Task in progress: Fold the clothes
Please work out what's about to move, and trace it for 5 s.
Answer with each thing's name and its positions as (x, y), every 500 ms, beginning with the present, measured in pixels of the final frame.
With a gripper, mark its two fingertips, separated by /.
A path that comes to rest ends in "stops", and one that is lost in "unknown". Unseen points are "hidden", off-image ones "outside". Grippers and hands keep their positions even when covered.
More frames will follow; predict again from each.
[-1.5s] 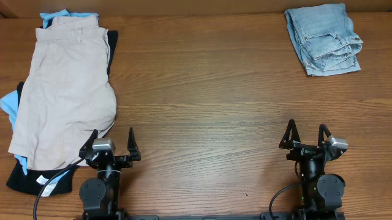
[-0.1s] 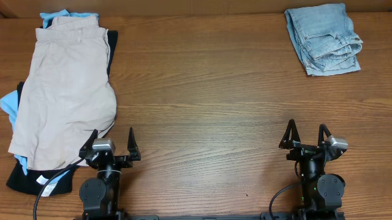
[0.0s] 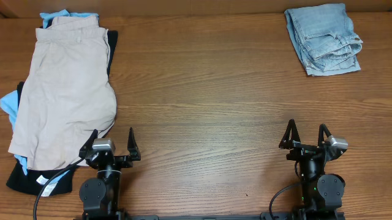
robot's left gripper: (98, 130)/(131, 129) (98, 130)/(131, 129) (98, 130)/(131, 129) (98, 130)/(131, 129) (98, 130)/(131, 129) (90, 132)/(124, 128) (102, 128)/(136, 130) (85, 100)/(125, 104) (97, 59)/(134, 66) (38, 55)/(64, 46) (20, 84)/(41, 78)
robot's right gripper: (291, 121)/(320, 126) (291, 121)/(320, 126) (291, 121)/(320, 126) (291, 121)/(320, 126) (291, 121)/(320, 126) (292, 120)/(321, 125) (288, 120)/(317, 121) (296, 112)/(330, 109) (267, 60)/(295, 58) (236, 75)/(253, 74) (211, 86)/(231, 81)

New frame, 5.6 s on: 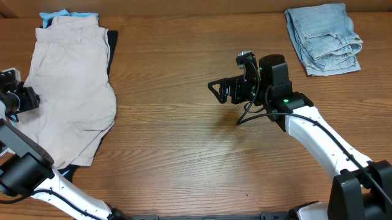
beige shorts: (66, 96) (66, 96) (66, 96) (66, 96) (75, 89) (97, 79) (146, 67) (146, 70) (146, 70) (165, 83) (184, 96)
robot's left gripper: (24, 102)/(39, 98) (35, 96)/(41, 95) (28, 96)/(43, 93) (38, 95)/(39, 95) (54, 83)/(54, 83) (142, 60)/(144, 60) (231, 83)/(244, 90) (169, 62)/(189, 70) (165, 80)/(180, 88) (171, 91)/(171, 91) (214, 102)/(214, 102)
robot's right gripper: (210, 85)/(230, 81) (210, 85)/(230, 81) (210, 85)/(230, 81) (211, 85)/(229, 80) (226, 78)/(245, 76) (279, 74)/(299, 77) (295, 78)/(315, 86) (291, 81)/(311, 90) (289, 82)/(308, 92) (289, 82)/(308, 92) (300, 75)/(320, 86)

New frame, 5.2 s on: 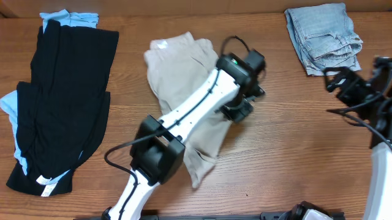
beige shorts: (191, 101) (197, 108) (197, 108) (197, 108) (194, 108) (188, 103) (179, 107) (171, 111) stops
robot's left gripper: (233, 116)/(234, 117) (220, 83)/(238, 96) (199, 71)/(215, 77) (203, 80)/(203, 81) (167, 68)/(167, 69) (136, 62)/(136, 62) (113, 93)/(114, 93) (81, 114)/(110, 111) (79, 28)/(117, 24) (90, 21)/(127, 24) (91, 21)/(127, 24)
robot's right gripper: (324, 71)/(343, 85) (342, 71)/(358, 87) (316, 72)/(333, 85) (316, 74)/(334, 88) (288, 74)/(307, 84) (245, 87)/(263, 92) (242, 94)/(262, 99) (235, 105)/(256, 108) (225, 116)/(245, 117) (224, 123)/(242, 125) (225, 126)/(240, 126)

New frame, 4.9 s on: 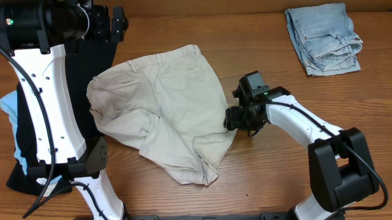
beige shorts: (168, 111) (168, 111) (175, 108) (206, 95) (206, 95) (206, 95) (206, 95) (210, 95) stops
robot's left gripper: (91, 21)/(127, 24) (92, 22)/(127, 25) (93, 22)/(127, 25) (126, 22)/(157, 29) (149, 40)/(175, 45) (149, 40)/(176, 46) (148, 40)/(176, 46) (148, 40)/(175, 46) (150, 35)/(176, 42) (184, 41)/(203, 57) (200, 65)/(216, 83)
robot's right gripper: (225, 126)/(241, 126) (227, 128)/(238, 127) (244, 112)/(244, 112) (272, 54)/(290, 59) (253, 82)/(274, 85) (251, 92)/(267, 91) (255, 98)/(262, 97) (286, 84)/(288, 84) (310, 75)/(337, 88) (289, 75)/(313, 88) (288, 76)/(312, 90)

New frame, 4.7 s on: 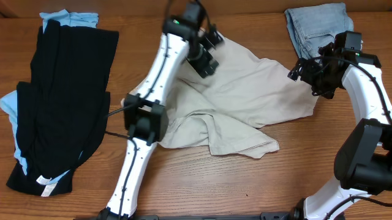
beige shorts: (213, 95) (211, 97) (195, 91) (178, 86) (173, 85) (175, 89) (178, 95) (179, 99) (179, 99) (180, 99) (198, 100)
robot's left gripper: (198, 56)/(214, 73) (187, 65)/(207, 79) (138, 75)/(163, 73) (139, 54)/(166, 53) (125, 28)/(157, 27) (124, 28)/(156, 28) stops
robot's right gripper: (289, 76)/(312, 89) (288, 78)/(311, 91) (272, 80)/(296, 90) (220, 94)/(244, 107) (203, 118)/(215, 125) (222, 138)/(223, 138) (249, 176)/(251, 177) (235, 168)/(260, 172) (253, 118)/(274, 127) (257, 124)/(258, 124) (283, 101)/(285, 102)

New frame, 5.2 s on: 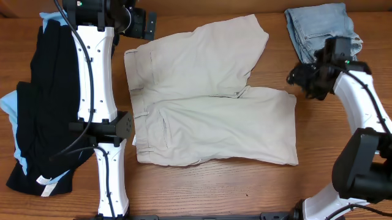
beige shorts: (209, 101) (209, 101) (209, 101) (209, 101) (209, 101) (210, 101) (213, 102) (217, 103) stops
robot's left gripper: (123, 26)/(155, 30) (131, 27)/(162, 28) (147, 26)/(184, 34) (147, 45)/(180, 52) stops
robot's right gripper: (287, 79)/(305, 90) (281, 76)/(301, 87) (293, 56)/(315, 68) (257, 59)/(267, 63) (245, 72)/(253, 75) (248, 77)/(249, 77) (270, 79)/(270, 79) (245, 74)/(263, 78) (286, 61)/(301, 72) (265, 71)/(274, 77) (247, 65)/(259, 71)

